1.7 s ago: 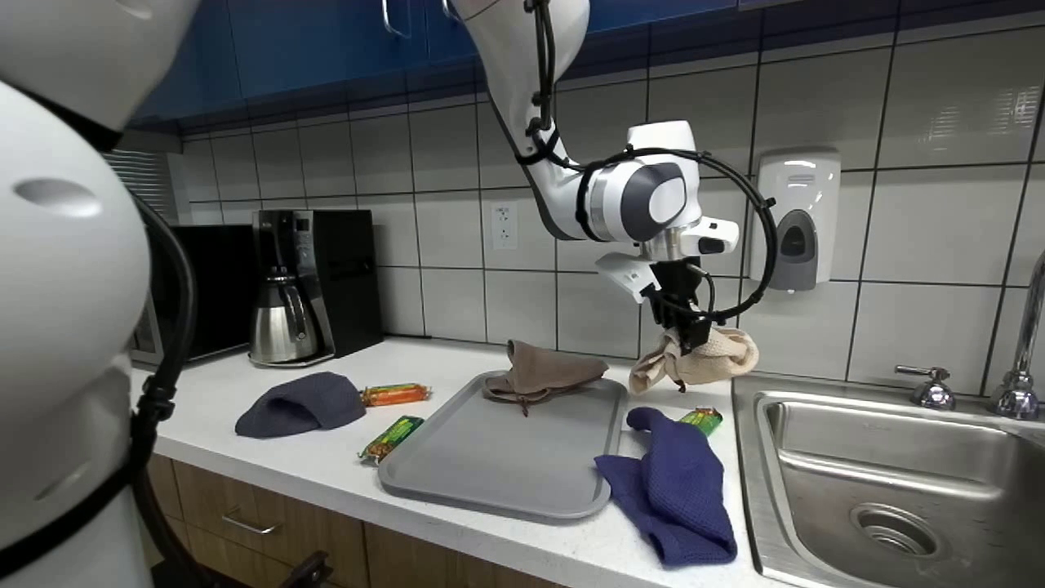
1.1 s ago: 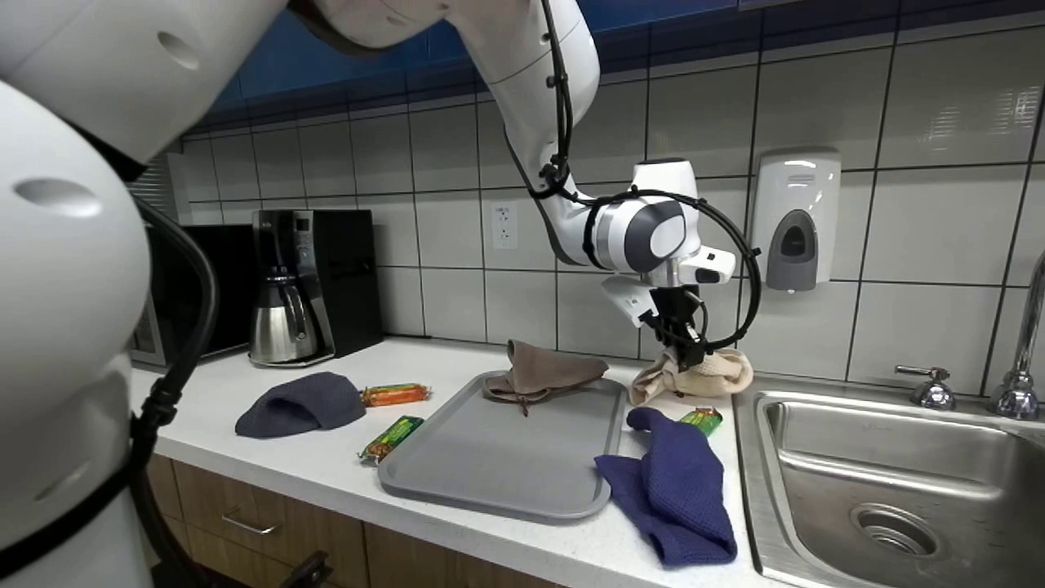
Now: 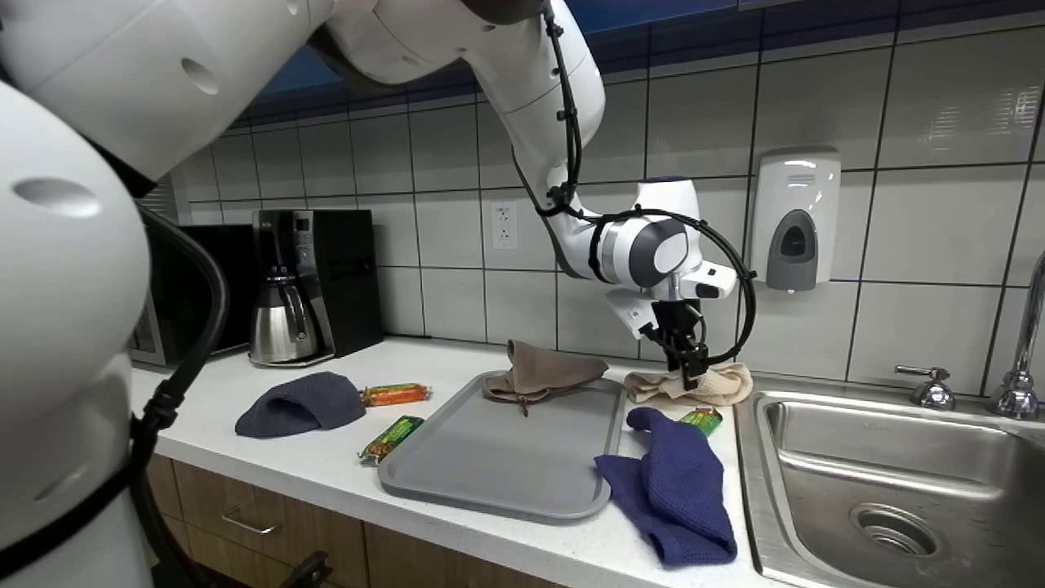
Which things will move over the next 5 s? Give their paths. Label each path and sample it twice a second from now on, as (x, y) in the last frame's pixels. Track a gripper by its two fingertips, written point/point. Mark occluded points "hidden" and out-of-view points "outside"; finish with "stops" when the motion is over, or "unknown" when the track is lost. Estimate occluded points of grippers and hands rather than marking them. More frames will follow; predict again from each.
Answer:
gripper: (692, 389)/(675, 372) (691, 374)/(664, 350) (674, 364)/(647, 340) (644, 355)/(618, 333) (611, 349)/(586, 329) (587, 348)/(562, 328) (570, 349)/(546, 329) (553, 346)/(529, 326) (542, 350)/(518, 331) (540, 357)/(516, 338) (540, 364)/(515, 345)

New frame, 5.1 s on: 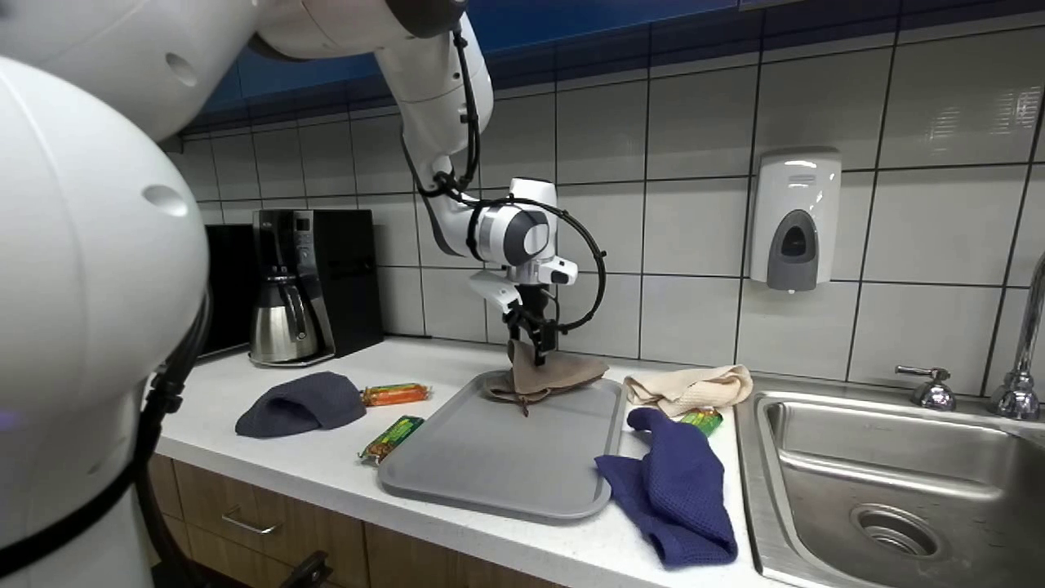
brown cloth: (542, 374) (542, 375) (542, 375) (542, 376) (542, 377) (542, 377) (542, 377) (544, 375) (544, 369) (532, 361) (512, 353)
gripper: (540, 364)/(515, 346) (539, 368)/(514, 350) (543, 373)/(517, 355) (546, 380)/(520, 362) (547, 386)/(522, 369) (540, 387)/(531, 381) (538, 386)/(536, 384) (540, 377)/(537, 376) (540, 355)/(538, 353) (524, 346)/(522, 345) (501, 334)/(498, 333)

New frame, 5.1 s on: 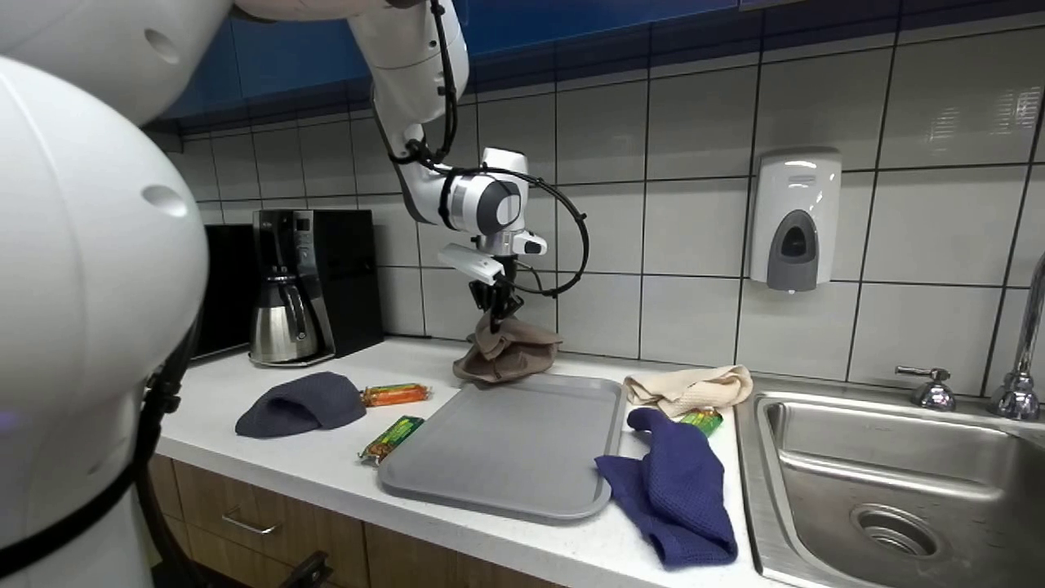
brown cloth: (506, 351) (488, 351) (469, 351) (458, 352) (456, 356) stops
gripper: (495, 332)/(492, 331) (474, 327)/(471, 325) (456, 329)/(453, 328) (444, 334)/(441, 333) (442, 343)/(439, 342) (440, 353)/(437, 351) (449, 355)/(425, 346) (455, 355)/(420, 343) (452, 361)/(416, 350) (444, 361)/(406, 352) (438, 364)/(398, 357)

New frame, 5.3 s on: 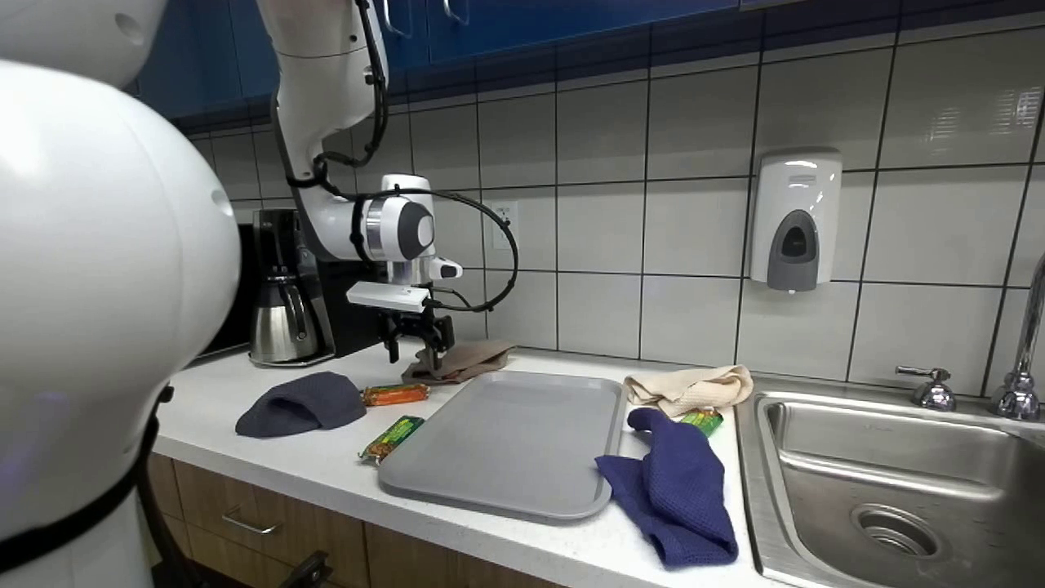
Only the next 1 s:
gripper: (437, 367)/(396, 361) (428, 372)/(386, 369) (413, 370)/(370, 367)

